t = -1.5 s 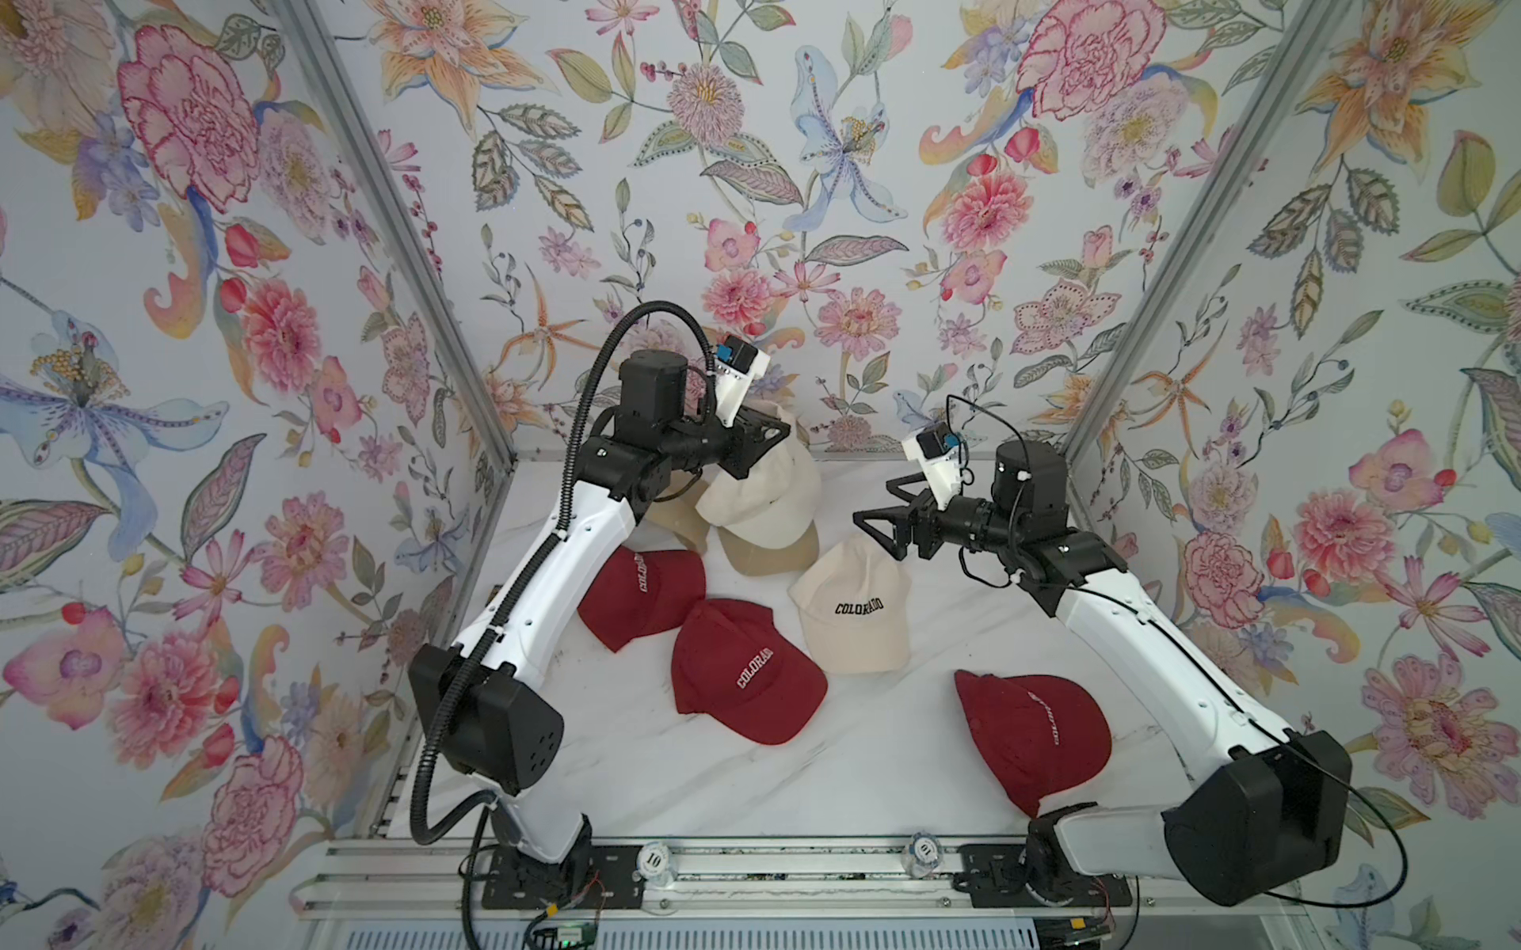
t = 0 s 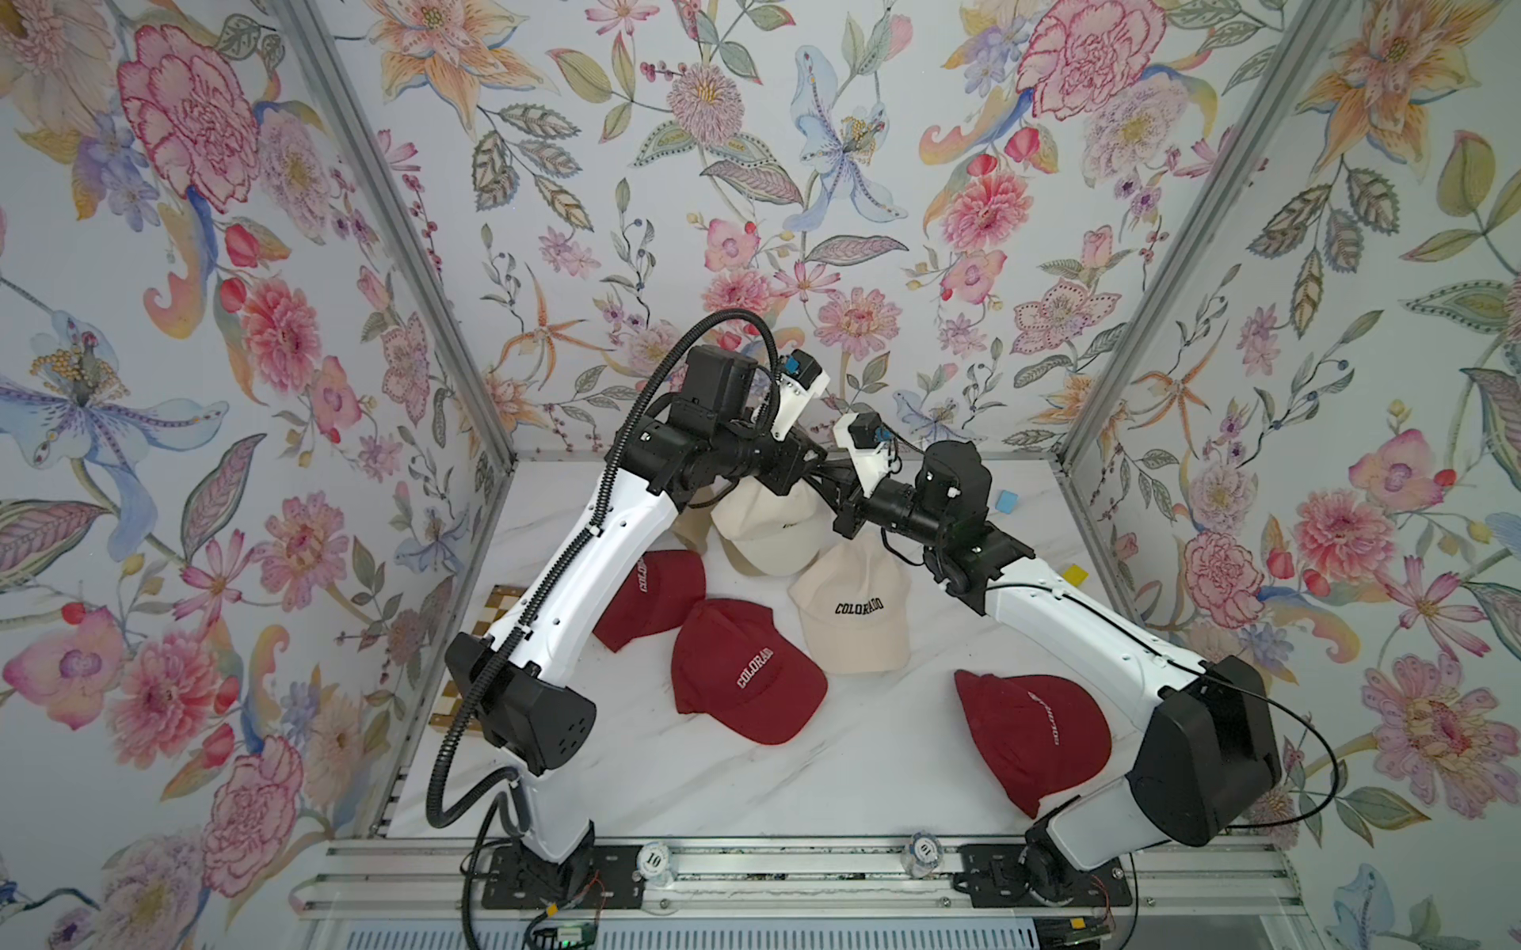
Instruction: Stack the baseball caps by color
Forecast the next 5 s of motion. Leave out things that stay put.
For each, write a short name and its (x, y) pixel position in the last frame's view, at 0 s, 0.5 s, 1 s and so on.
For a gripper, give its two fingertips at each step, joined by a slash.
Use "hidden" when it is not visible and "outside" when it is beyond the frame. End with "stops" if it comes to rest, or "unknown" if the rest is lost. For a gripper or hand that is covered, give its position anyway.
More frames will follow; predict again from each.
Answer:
cream baseball cap: (772, 513) (805, 545) (837, 577) (861, 603) (857, 603) (854, 603) (858, 602) stops
robot's left gripper: (813, 448)/(825, 457) (654, 445)/(725, 466) (657, 500)/(723, 522) (673, 502)/(736, 526) (687, 508)/(748, 532) (696, 507)/(755, 532) (702, 510)/(759, 535) (701, 511)/(759, 535) (684, 520)/(744, 543) (669, 556)/(730, 572) (653, 597)/(714, 607)
robot's right gripper: (800, 469)/(802, 467) (852, 459)/(855, 458) (882, 511)/(884, 511) (872, 551)/(874, 552) (864, 551)/(866, 552) (832, 553)/(887, 557) (829, 572)/(884, 571) (847, 566)/(903, 570) (860, 535)/(921, 540) (876, 530)/(937, 528) (864, 553)/(918, 541)

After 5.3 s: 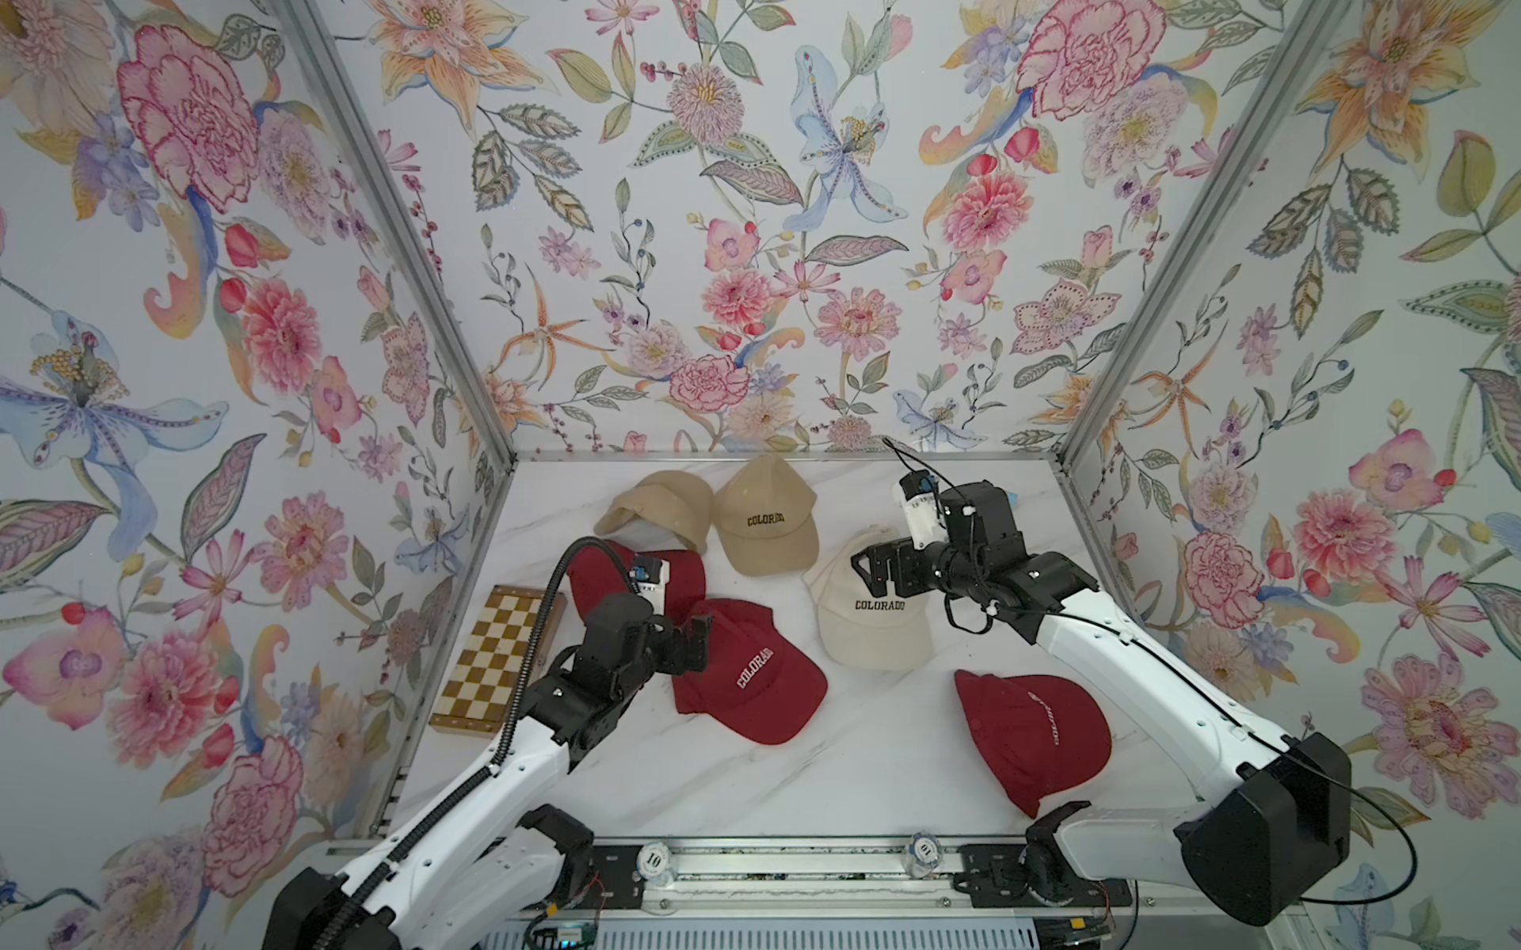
dark red baseball cap: (746, 670) (746, 670) (758, 665) (760, 664) (762, 661) (772, 664) (752, 648) (706, 574) (756, 543) (789, 531) (811, 513)
robot's left gripper: (649, 611)/(710, 620) (662, 627)/(720, 637) (683, 624)/(736, 637) (695, 618)/(741, 633) (711, 613)/(745, 624) (724, 608)/(735, 613) (726, 598)/(727, 599) (729, 526)/(730, 527) (775, 478)/(776, 478) (804, 464)/(805, 465) (818, 472)/(819, 473)
robot's right gripper: (854, 561)/(907, 548) (854, 575)/(904, 552) (853, 578)/(904, 548) (856, 579)/(907, 547) (865, 579)/(916, 547) (862, 581)/(912, 549) (861, 589)/(911, 560) (849, 621)/(889, 608) (839, 607)/(856, 607) (829, 585)/(831, 589) (839, 568)/(837, 570)

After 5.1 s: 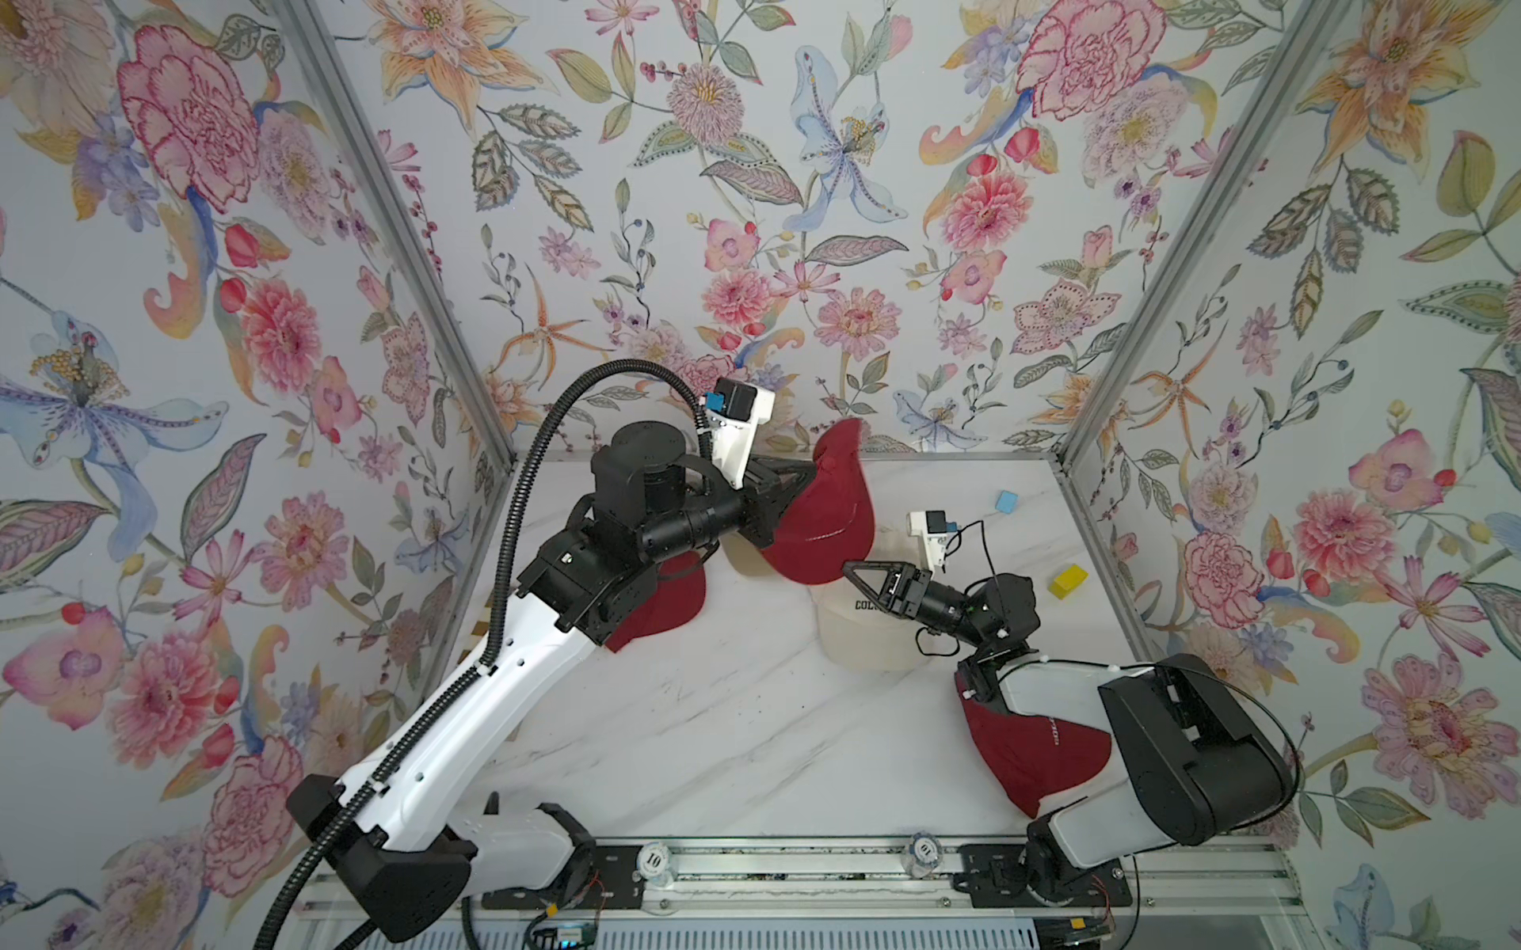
dark red baseball cap: (815, 508) (834, 484) (813, 518) (810, 527) (810, 535) (808, 537) (804, 537) (786, 534) (772, 534) (791, 539) (806, 517)
robot's left gripper: (814, 470)/(816, 471) (787, 461)/(788, 462) (698, 437)/(757, 470) (720, 494)/(763, 527) (731, 509)/(765, 539) (737, 526)/(757, 542) (743, 534)/(745, 535) (741, 516)/(742, 517) (746, 508)/(747, 509) (770, 525)/(772, 527) (760, 521)/(774, 533)
robot's right gripper: (844, 566)/(843, 567) (868, 554)/(868, 554) (873, 580)/(873, 580) (880, 589)/(880, 588) (881, 598)/(881, 597) (880, 590)/(881, 589) (879, 589)/(880, 588) (869, 595)/(880, 571) (855, 572)/(864, 551) (837, 536)/(838, 519) (857, 529)/(857, 528)

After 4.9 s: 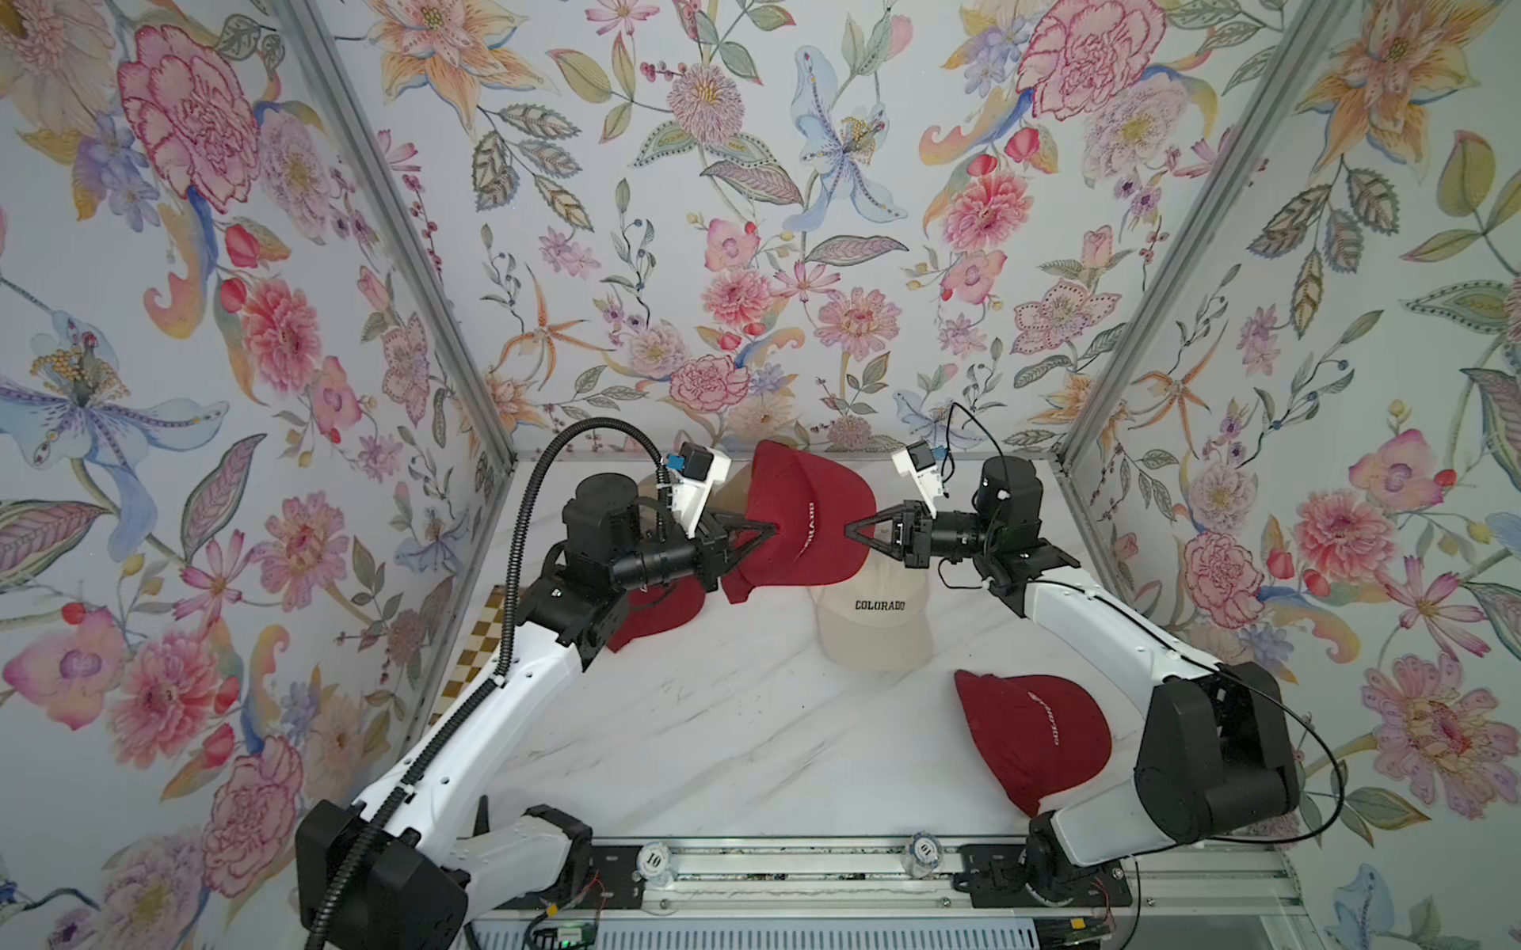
dark red baseball cap: (801, 520) (825, 506) (827, 516) (828, 518) (829, 519) (826, 522) (822, 527) (791, 537) (720, 557) (724, 563) (752, 576)
robot's left gripper: (772, 528)/(774, 529) (717, 505)/(757, 536) (733, 525)/(762, 558) (748, 540)/(757, 552) (745, 538)/(754, 548) (744, 532)/(752, 543) (746, 526)/(750, 532) (746, 524)/(749, 527) (738, 512)/(741, 514) (749, 529)/(754, 532) (775, 538)/(780, 541)
robot's right gripper: (845, 530)/(845, 529) (885, 533)/(885, 531) (888, 542)/(888, 541) (888, 541)/(888, 540) (890, 543)/(890, 542) (889, 544)/(889, 543) (886, 549)/(886, 548) (879, 550)/(881, 547) (860, 563)/(888, 541) (796, 586)/(825, 526) (770, 569)/(792, 518)

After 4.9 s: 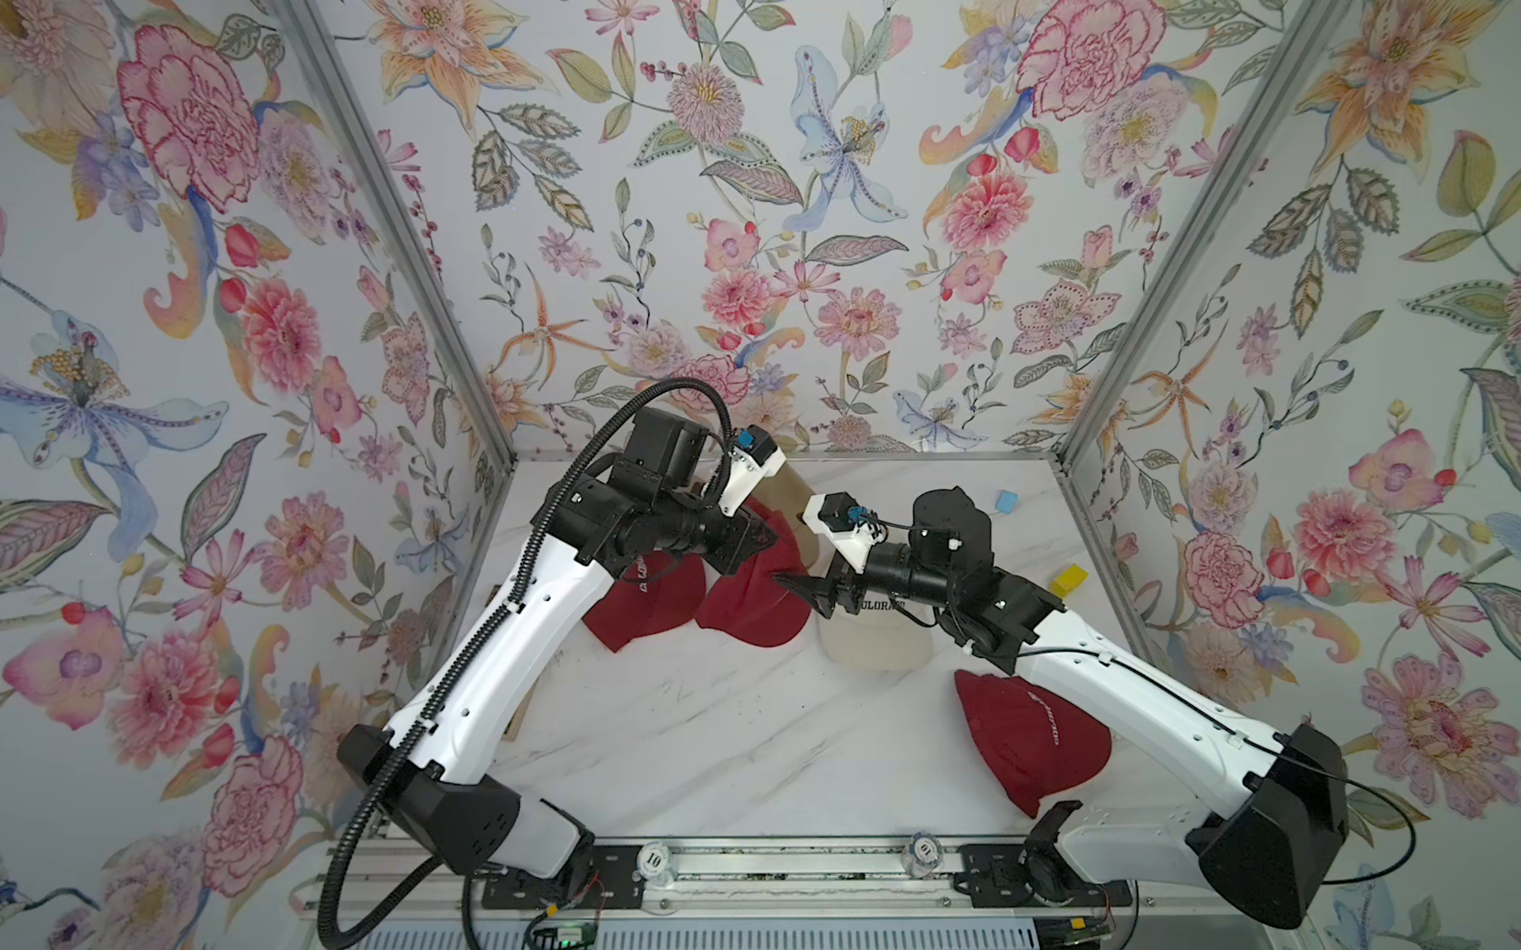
dark red baseball cap: (751, 575) (755, 579) (759, 583) (760, 572) (753, 608) stops
robot's left gripper: (772, 537)/(776, 540) (778, 539)/(782, 543) (774, 538)/(778, 541) (578, 463)/(662, 487) (601, 515)/(675, 534) (626, 507)/(696, 527) (634, 505)/(703, 526) (638, 505)/(706, 527) (622, 511)/(692, 530) (706, 561)/(769, 578) (848, 671)/(903, 692)
robot's right gripper: (773, 575)/(798, 519) (767, 553)/(776, 532) (772, 545)/(773, 543) (777, 519)/(779, 518) (753, 555)/(755, 555) (764, 557)/(766, 557) (753, 560)/(755, 560) (750, 559)/(764, 559) (722, 548)/(773, 537) (887, 549)/(947, 546) (975, 551)/(1037, 565)

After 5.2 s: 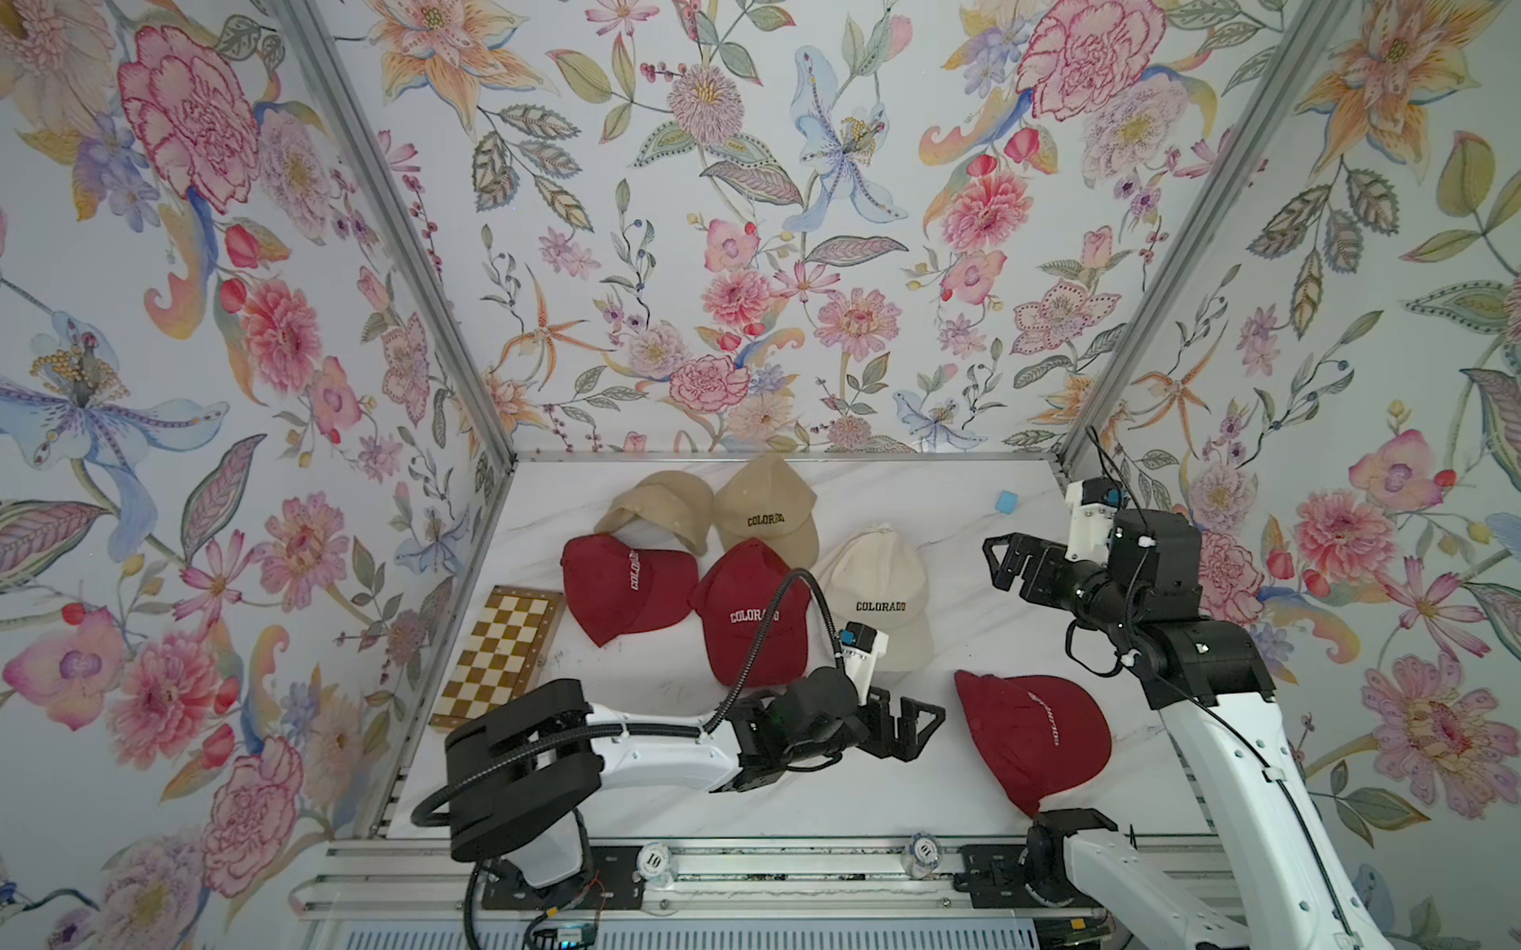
dark red baseball cap: (1034, 734) (1034, 734) (1034, 729) (1034, 723) (1034, 717) (994, 649) (937, 576) (837, 508) (851, 530) stops
robot's left gripper: (891, 696)/(943, 713) (964, 723)/(1009, 733) (977, 735)/(1018, 742) (991, 721)/(1014, 723) (1007, 693)/(1011, 694) (1071, 611)/(1076, 614) (941, 537)/(946, 540) (825, 446)/(831, 449) (850, 485)/(855, 489) stops
robot's right gripper: (986, 543)/(1048, 558) (992, 552)/(1052, 566) (997, 552)/(1056, 567) (997, 555)/(1055, 570) (1001, 554)/(1058, 568) (1043, 494)/(1104, 508) (1027, 471)/(1068, 483) (956, 518)/(963, 525) (889, 526)/(879, 536) (883, 522)/(864, 531) (876, 526)/(861, 537)

